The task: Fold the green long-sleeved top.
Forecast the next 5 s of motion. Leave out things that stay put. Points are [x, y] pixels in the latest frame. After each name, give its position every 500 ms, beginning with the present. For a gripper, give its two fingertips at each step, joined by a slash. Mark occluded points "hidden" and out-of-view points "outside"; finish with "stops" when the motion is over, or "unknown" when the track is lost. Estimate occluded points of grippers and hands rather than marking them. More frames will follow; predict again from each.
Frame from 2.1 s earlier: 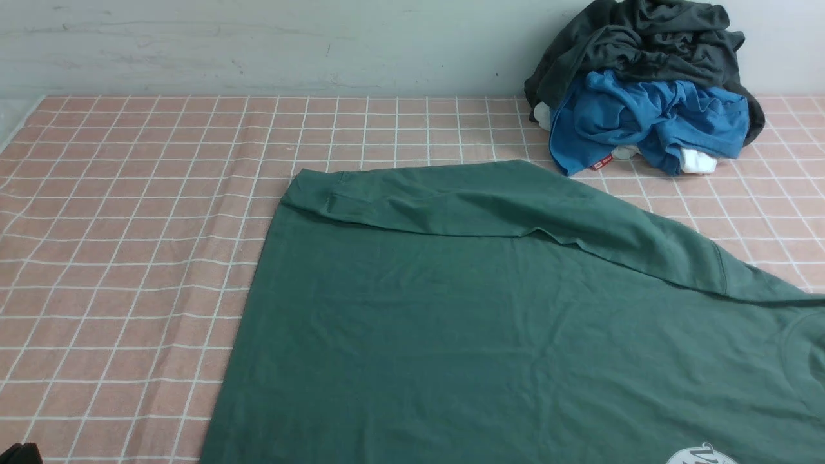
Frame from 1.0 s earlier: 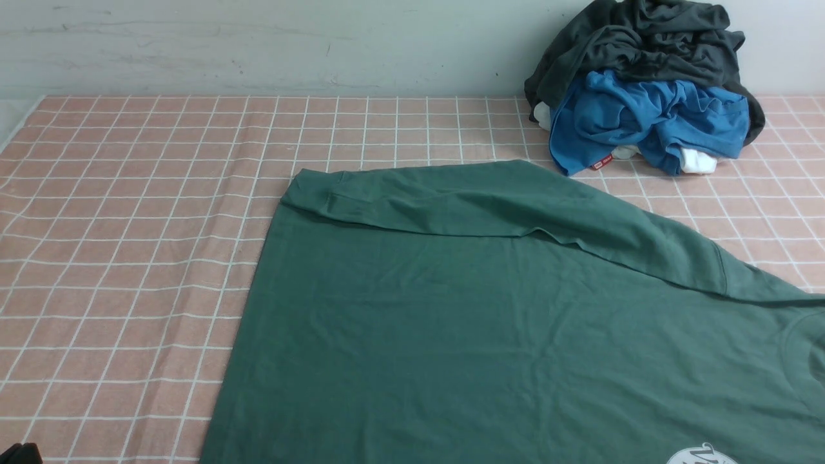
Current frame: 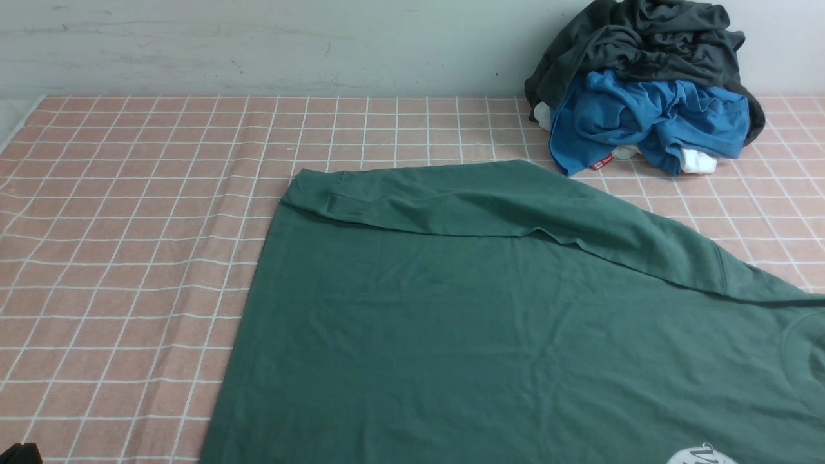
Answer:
robot's left gripper: [35, 460]/[35, 460] [35, 460]/[35, 460] [102, 445]/[102, 444] [79, 398]/[79, 398] [148, 413]/[156, 417] [246, 462]/outside outside [314, 265]/[315, 267] [305, 274]/[313, 284] [278, 196]/[313, 211] [270, 189]/[304, 196]
robot's right gripper: outside outside outside outside outside outside [745, 426]/[745, 426] [735, 386]/[735, 386] [749, 355]/[749, 355] [710, 362]/[710, 362] [698, 302]/[698, 302]

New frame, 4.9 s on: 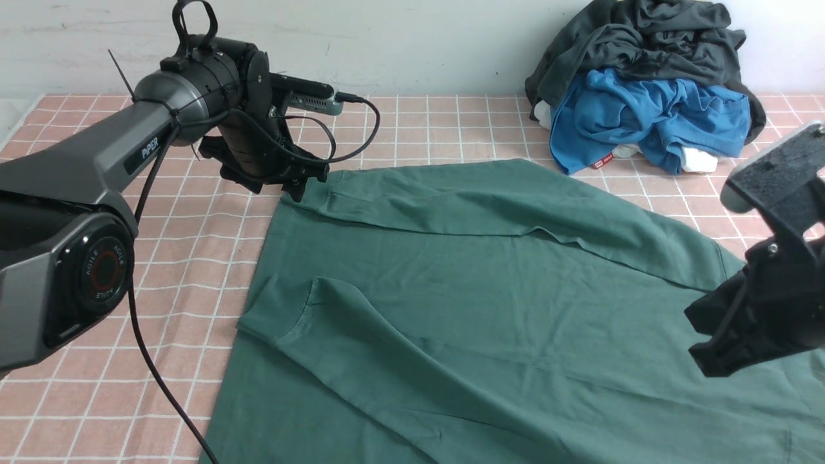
green long-sleeved top: [503, 335] [503, 335] [503, 335] [503, 342] [503, 348] stops
robot's left gripper: [266, 186]/[300, 194] [292, 192]/[315, 195] [301, 170]/[303, 171] [270, 185]/[273, 185] [201, 379]/[205, 380] [175, 449]/outside outside outside outside outside outside
robot's right gripper: [700, 317]/[700, 317] [690, 300]/[690, 300] [688, 304]/[688, 304] [732, 358]/[732, 358] [731, 349]/[731, 349] [746, 403]/[746, 403] [749, 418]/[749, 418] [747, 432]/[747, 432] stops

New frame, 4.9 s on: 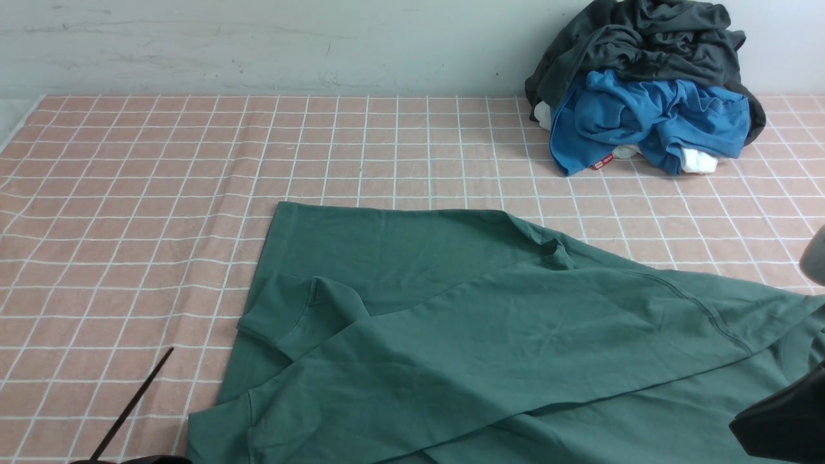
green long-sleeved top: [503, 353] [503, 353] [503, 353] [500, 354] [494, 357] [490, 359] stops
robot's right gripper: [747, 432]/[747, 432] [748, 432]/[748, 432] [747, 430]/[747, 430] [746, 430]/[746, 430] [746, 430]/[746, 430] outside outside outside outside outside outside

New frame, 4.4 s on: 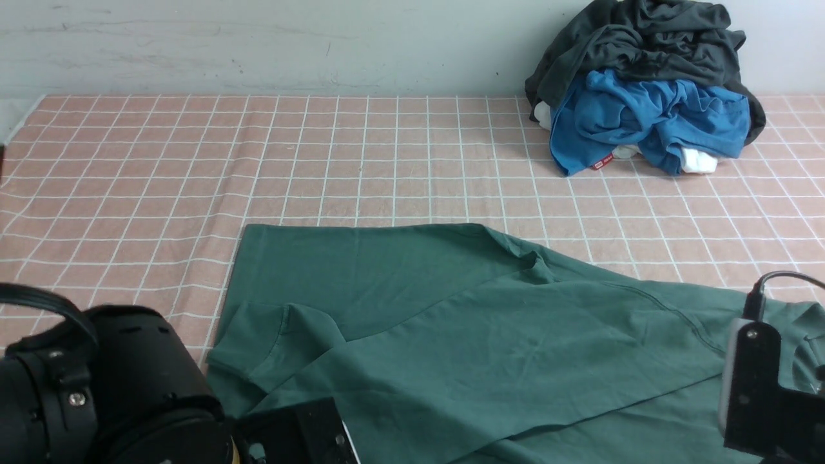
green long-sleeved top: [487, 361] [487, 361] [487, 361] [487, 361] [459, 324] [467, 288] [476, 290] [477, 293] [473, 295] [472, 295] [481, 286]
robot's left gripper: outside outside outside outside [220, 260]/[222, 262] [267, 193]/[268, 194] [263, 189]/[280, 208] [301, 252]/[319, 262] [285, 343]/[285, 343] [283, 343]/[283, 343] [246, 333]/[246, 333]
robot's right gripper: outside outside outside [759, 446]/[760, 445] [725, 276]/[725, 275] [672, 216]/[673, 215] [668, 176]/[695, 164] [716, 289]/[746, 283] outside [801, 324]/[819, 325] outside

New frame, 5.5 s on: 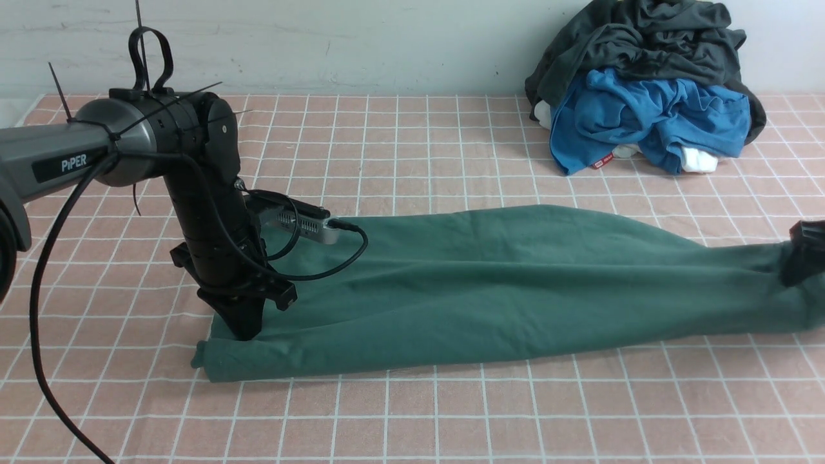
green long-sleeved top: [481, 289] [508, 282] [536, 276] [508, 270] [462, 282] [439, 295] stops
robot's left gripper: [249, 334]/[249, 334] [250, 334]/[250, 334] [233, 250]/[233, 250] [187, 170]/[187, 170] [132, 121]/[133, 121] [128, 135]/[128, 135] [28, 358]/[28, 358] outside outside stops
robot's right gripper: [794, 279]/outside [789, 305]/[815, 310] outside [659, 118]/[664, 117] [347, 210]/[352, 209] [308, 206]/[340, 194] [428, 194]/[453, 178] [552, 152]/[555, 149] [795, 206]/[796, 205] outside outside

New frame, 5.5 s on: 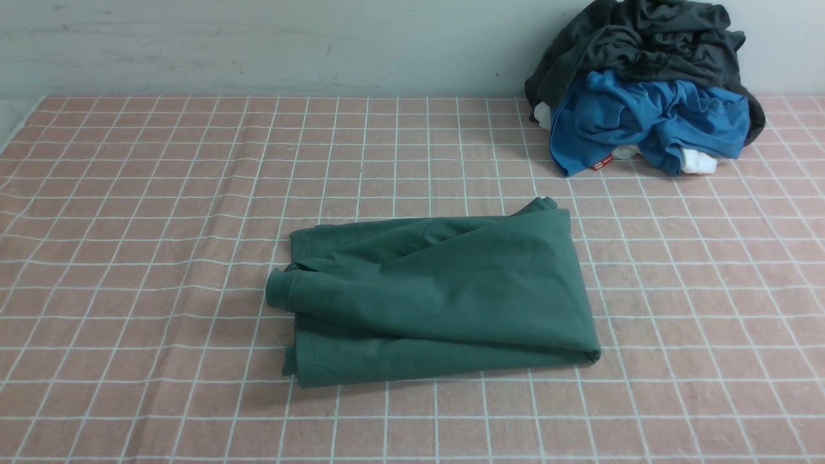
robot's left gripper: outside outside outside outside outside [6, 461]/[6, 461] stops

